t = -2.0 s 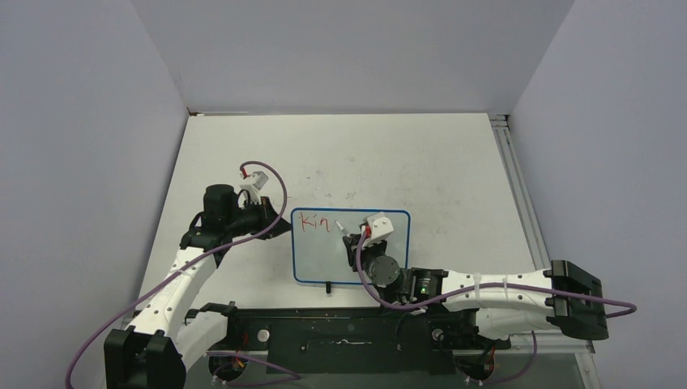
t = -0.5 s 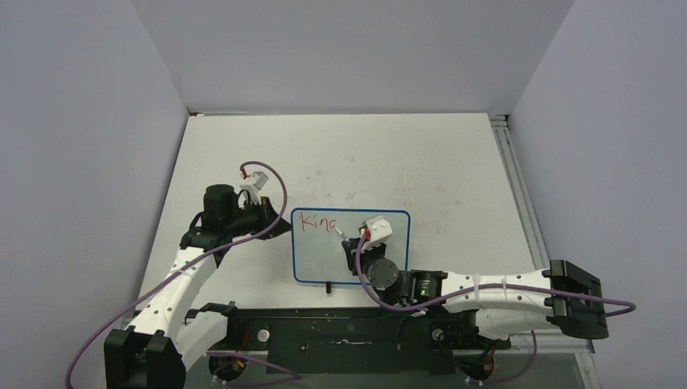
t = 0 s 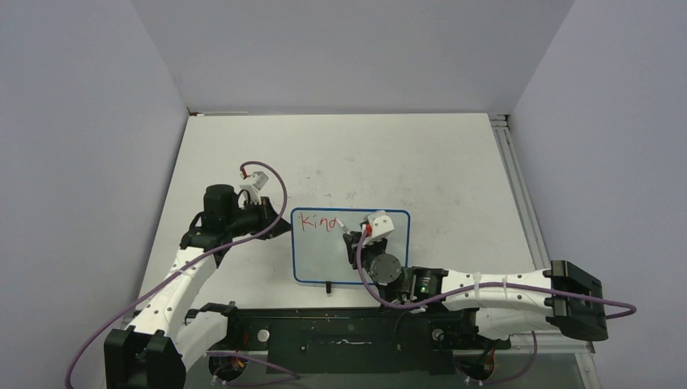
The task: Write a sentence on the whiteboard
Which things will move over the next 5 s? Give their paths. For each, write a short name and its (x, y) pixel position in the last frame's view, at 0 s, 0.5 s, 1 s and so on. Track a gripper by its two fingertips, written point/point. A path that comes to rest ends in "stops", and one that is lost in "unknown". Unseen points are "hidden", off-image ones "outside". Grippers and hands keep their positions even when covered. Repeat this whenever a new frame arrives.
robot's right gripper: (346, 233)/(351, 231) (347, 227)/(352, 225) (347, 228)/(352, 226) (345, 236)/(350, 234) (347, 246)/(352, 244) (352, 247)/(357, 245) stops

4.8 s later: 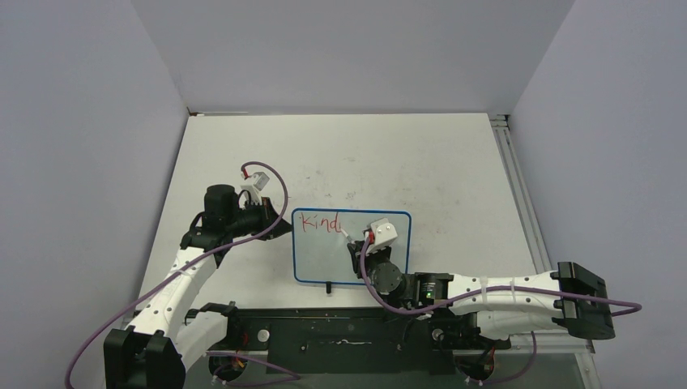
white marker with red ink: (352, 243) (353, 238) (354, 235) (357, 235) (357, 242) (360, 242) (362, 241) (363, 241) (366, 240) (366, 235) (362, 235)
robot's right gripper: (350, 243)/(355, 241) (351, 237)/(356, 235) (352, 236)/(357, 234) (357, 237)/(362, 235) (356, 245)/(361, 243) (359, 244)/(364, 242) (361, 242)/(366, 240) (362, 242)/(367, 241) (365, 242)/(370, 240) (365, 236)/(370, 234) (360, 237)/(365, 235)

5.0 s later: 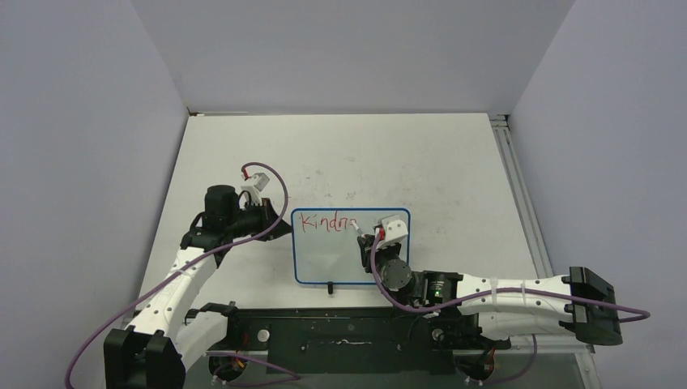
white marker with red ink: (362, 235) (360, 240) (362, 243) (365, 244) (369, 242) (373, 240) (373, 236) (369, 236) (371, 241) stops
robot's right gripper: (360, 237)/(365, 235) (359, 241)/(364, 239) (361, 246)/(366, 245) (363, 247)/(368, 245) (368, 245)/(372, 243) (371, 241)/(376, 240) (372, 237)/(377, 235) (368, 238)/(373, 236) (371, 242)/(376, 240) (374, 245)/(379, 244) (370, 247)/(375, 246)

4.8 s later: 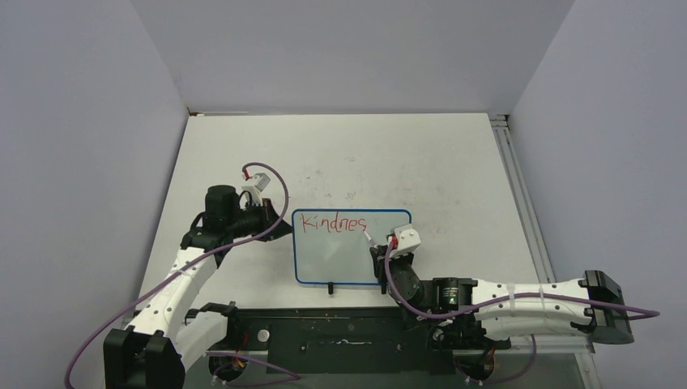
white marker with red ink: (374, 246) (373, 244) (376, 242) (382, 239) (382, 239) (379, 240) (381, 242) (386, 245) (386, 247) (377, 249) (355, 256)

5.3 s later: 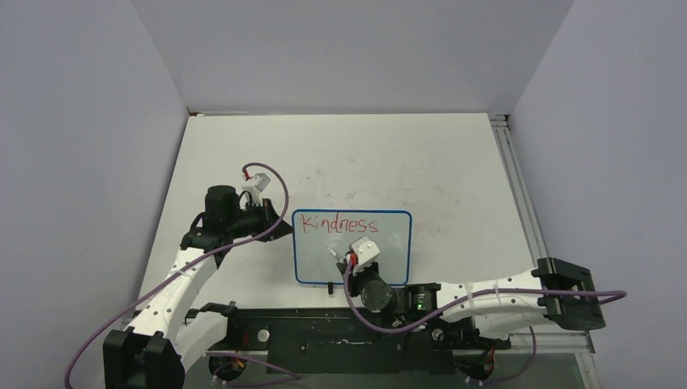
white marker with red ink: (340, 261) (318, 268) (311, 269) (309, 268) (308, 268) (307, 268) (309, 267) (316, 265) (318, 264) (315, 264) (313, 266)
robot's right gripper: (339, 263)/(344, 260) (316, 269)/(320, 266) (308, 270)/(313, 267) (306, 270)/(310, 267) (303, 271)/(307, 268) (303, 270)/(308, 267) (307, 268)/(311, 266) (314, 267)/(319, 264) (317, 265)/(322, 263) (312, 264)/(317, 261) (311, 267)/(315, 265)

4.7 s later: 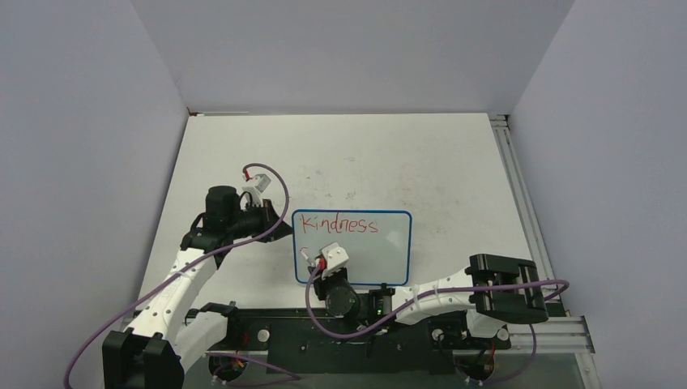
robot's right gripper: (310, 266)/(315, 263) (311, 268)/(316, 266) (315, 269)/(319, 267) (314, 267)/(319, 264) (319, 254)/(324, 252) (320, 255)/(325, 253) (319, 266)/(324, 264) (319, 272)/(323, 270) (319, 269)/(324, 267) (323, 264)/(327, 262) (325, 269)/(329, 267)

